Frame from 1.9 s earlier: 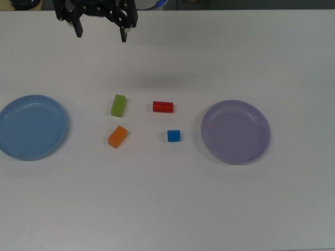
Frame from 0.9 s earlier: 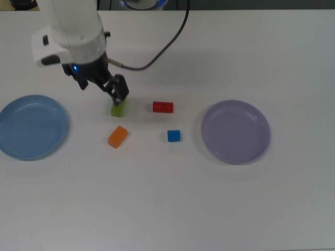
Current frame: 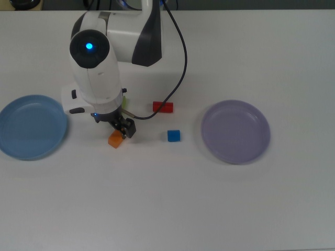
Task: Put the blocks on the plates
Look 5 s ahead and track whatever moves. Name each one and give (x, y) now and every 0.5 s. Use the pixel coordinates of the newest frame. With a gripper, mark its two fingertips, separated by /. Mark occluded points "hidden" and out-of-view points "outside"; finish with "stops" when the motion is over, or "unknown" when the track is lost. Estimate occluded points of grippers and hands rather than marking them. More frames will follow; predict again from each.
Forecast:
orange block: (118, 136) (118, 136) (114, 135) (83, 132) (33, 121) (41, 129) (36, 128) stops
green block: (118, 106) hidden hidden (118, 106) (118, 106) (118, 106) (118, 106) (118, 106) (118, 106) (114, 109) (50, 104)
gripper: (100, 121)/(125, 136) (107, 128)/(124, 139) (110, 131)/(120, 137) (91, 132)/(100, 138) (32, 117)/(41, 123) (36, 120)/(48, 129) (34, 114)/(61, 128) (92, 103)/(122, 108) (109, 105)/(129, 107) (107, 110)/(117, 111) (47, 103)/(57, 106)

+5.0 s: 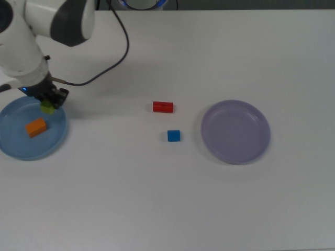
green block: (50, 104) (38, 111) (45, 113) (45, 116) stops
blue cube: (174, 136) (174, 136) (174, 136) (174, 136) (174, 136) (174, 136) (173, 136) (175, 135) (192, 130) (218, 123) (217, 126)
gripper: (47, 103)/(57, 106) (35, 110)/(45, 114) (31, 110)/(53, 117) (50, 115)/(79, 123) (129, 126)/(161, 128) (153, 133)/(184, 130) (160, 139)/(181, 137) (166, 140)/(179, 139) (191, 133)/(204, 132) (218, 126)/(232, 124) (215, 123)/(245, 120)

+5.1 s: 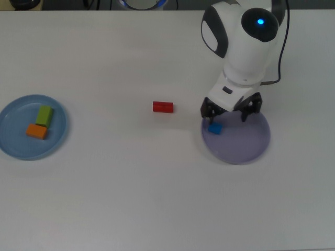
red cylinder block: (163, 107) (163, 107) (163, 107) (163, 107) (161, 108) (162, 107) (218, 109) (227, 131) (223, 142) stops
gripper: (212, 122)/(243, 119) (150, 118)/(181, 117) (151, 114)/(179, 109) (148, 107)/(176, 102) (150, 106)/(170, 103) (151, 105)/(171, 103) (204, 108)/(226, 104) (216, 131)/(237, 128) (212, 130)/(243, 127) (158, 81)/(192, 88) (112, 35)/(150, 42)

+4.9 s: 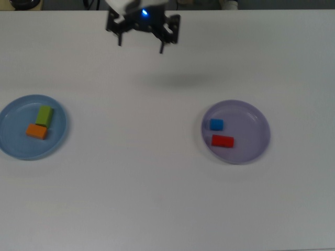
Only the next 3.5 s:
gripper: (123, 44)/(160, 51) (94, 17)/(133, 25) (91, 27)/(129, 33) (89, 29)/(127, 35) (89, 33)/(127, 35) (81, 30)/(122, 32) (76, 26)/(118, 28) (77, 27)/(119, 30)

